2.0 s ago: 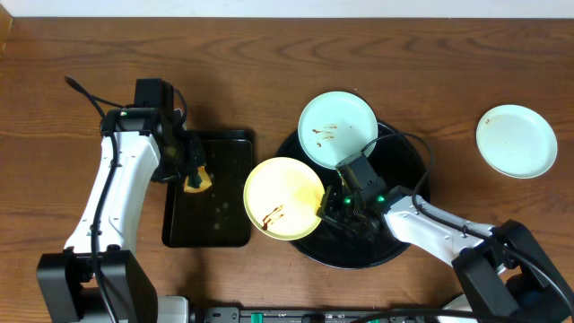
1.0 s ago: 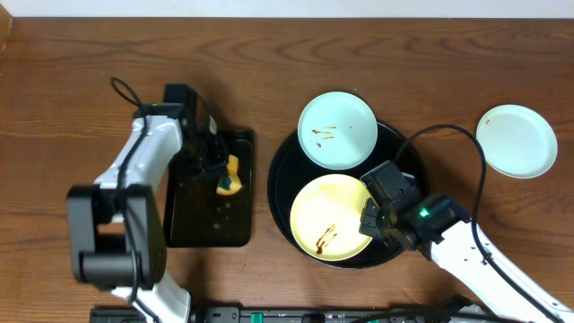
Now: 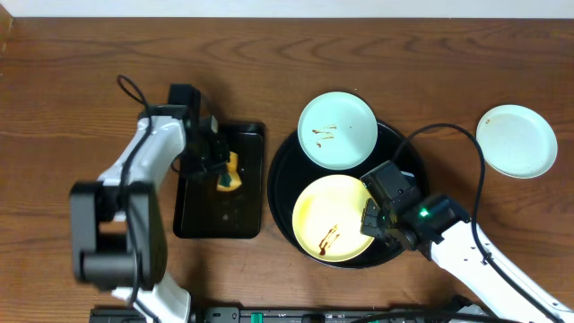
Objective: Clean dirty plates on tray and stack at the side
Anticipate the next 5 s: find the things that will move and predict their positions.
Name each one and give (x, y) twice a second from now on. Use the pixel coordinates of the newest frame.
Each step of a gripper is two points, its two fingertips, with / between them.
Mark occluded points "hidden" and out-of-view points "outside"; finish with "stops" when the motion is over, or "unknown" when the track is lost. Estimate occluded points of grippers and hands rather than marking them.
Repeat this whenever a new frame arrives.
yellow plate: (334, 218) (337, 216) (342, 210) (347, 206) (350, 207) (349, 208) (348, 208) (348, 208) (349, 208) (341, 210) (340, 210)
yellow sponge: (229, 173) (274, 175) (333, 207) (360, 220) (351, 220) (333, 217) (324, 212) (329, 205) (349, 208) (335, 208) (333, 208)
robot's left gripper: (223, 169)/(224, 169) (262, 170)/(264, 170) (349, 208)/(351, 209) (360, 217)/(362, 217) (352, 214)/(353, 214) (322, 210)/(323, 211) (311, 206)/(312, 206) (331, 190)/(333, 190) (356, 203)/(357, 203) (329, 203)/(331, 203) (327, 202)/(328, 202)
robot's right gripper: (376, 222)/(376, 222) (379, 220)/(379, 220) (384, 214)/(384, 214) (391, 212)/(391, 212) (390, 214)/(390, 214) (390, 216)/(390, 216) (388, 217)/(388, 217) (389, 217)/(389, 217) (393, 219)/(393, 219) (391, 219)/(395, 220) (374, 214)/(390, 220)

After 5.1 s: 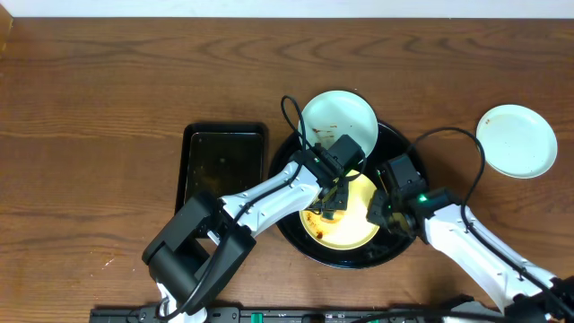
yellow plate: (340, 210) (334, 205) (333, 205) (330, 203) (332, 203) (345, 205) (363, 201) (375, 194) (382, 197) stops
yellow sponge: (333, 208) (326, 205) (311, 215) (307, 209) (298, 193) (264, 179) (248, 170) (245, 170) stops
robot's left gripper: (327, 202)/(328, 202) (321, 200)/(323, 200) (298, 212)/(299, 213) (294, 207)/(295, 208) (284, 180)/(286, 181) (238, 166)/(240, 166) (223, 163)/(225, 163) (222, 161)/(224, 161) (220, 164)/(222, 164) (224, 165)/(226, 165) (226, 161)/(228, 161)
robot's right gripper: (372, 211)/(386, 216) (370, 210)/(370, 210) (369, 211)/(369, 211) (366, 212)/(366, 212) (366, 211)/(366, 211) (386, 206)/(386, 206) (404, 204)/(404, 204) (418, 163)/(418, 163) (406, 173)/(433, 177) (397, 203)/(414, 210) (423, 195)/(439, 207)

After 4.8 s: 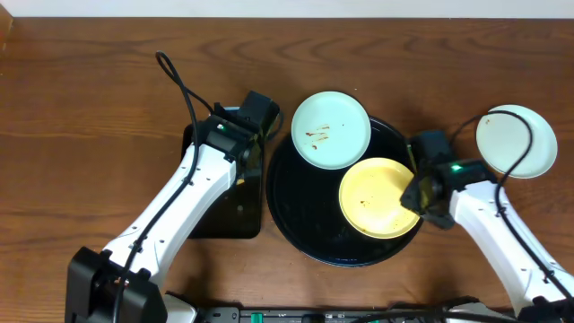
robot's right gripper: (416, 202)/(434, 214) (413, 188)/(428, 200) (399, 193)/(414, 204) (385, 172)/(404, 182) (408, 174)/(431, 183) (394, 181)/(414, 185) (386, 183)/(407, 186) (401, 166)/(425, 170) (401, 170)/(424, 175) (405, 175)/(411, 176) (402, 177)/(409, 179)

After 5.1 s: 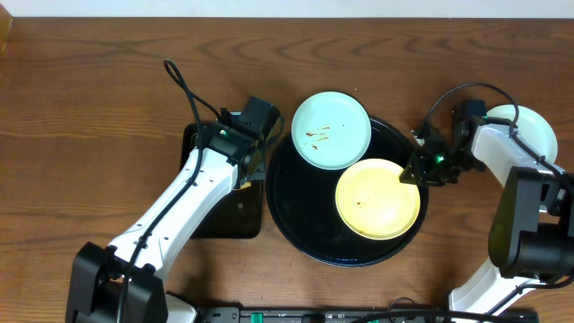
yellow plate: (378, 199) (368, 188) (372, 187) (376, 186) (382, 184) (395, 178) (400, 179) stops
stained pale green plate: (331, 130) (322, 120) (323, 126) (325, 132) (326, 137) stops
robot's right gripper: (401, 179)/(407, 180) (403, 179)/(403, 179) (403, 179)/(403, 179) (403, 176)/(403, 176) (420, 175)/(420, 175) (424, 149)/(424, 149) (407, 169)/(438, 172) (406, 189)/(438, 203) (433, 170)/(463, 189) (415, 179)/(448, 198) (408, 181)/(438, 200)

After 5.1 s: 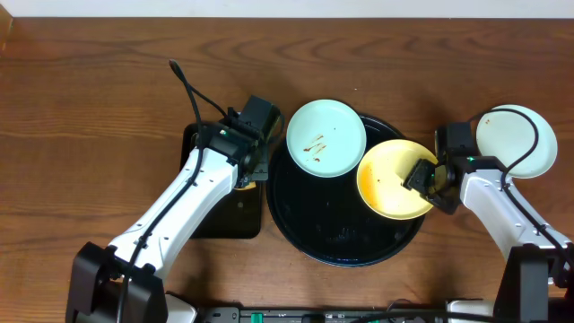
yellow plate: (400, 179) (388, 170) (390, 169) (391, 160) (388, 156) (409, 144) (428, 125) (428, 126) (425, 127) (487, 135) (503, 138)
stained pale green plate: (326, 138) (309, 141) stops
robot's right gripper: (410, 182)/(434, 197) (421, 189)/(421, 189) (423, 191)/(423, 191) (432, 164)/(432, 164) (422, 157)/(422, 157) (448, 138)/(448, 138) (456, 110)/(456, 110) (445, 123)/(445, 123) (475, 131)/(475, 131) (526, 158)/(526, 158) (541, 178)/(541, 178)

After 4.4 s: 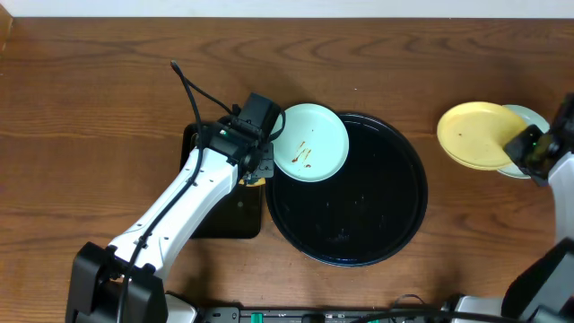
yellow plate: (483, 135) (500, 137) (517, 140) stops
stained pale green plate: (309, 143) (309, 143) (309, 143) (309, 143) (309, 143) (309, 143) (309, 143) (309, 143) (307, 142) (302, 142) (320, 147)
yellow sponge: (254, 172) (253, 174) (252, 175) (237, 180) (221, 185) (214, 190) (218, 195) (222, 198) stops
robot's left gripper: (249, 163)/(250, 164) (247, 166)/(249, 166) (248, 166)/(249, 166) (247, 166)/(249, 166) (216, 164)/(218, 164) (215, 186)/(217, 186) (219, 190)/(220, 190) stops
robot's right gripper: (522, 155)/(522, 155) (541, 179)/(541, 179) (547, 165)/(551, 172) (522, 129)/(543, 165) (424, 107)/(463, 126) (339, 131)/(370, 134) (328, 134)/(357, 141) (326, 131)/(351, 137) (319, 136)/(328, 138) (326, 146)/(326, 146) (362, 149)/(362, 149)

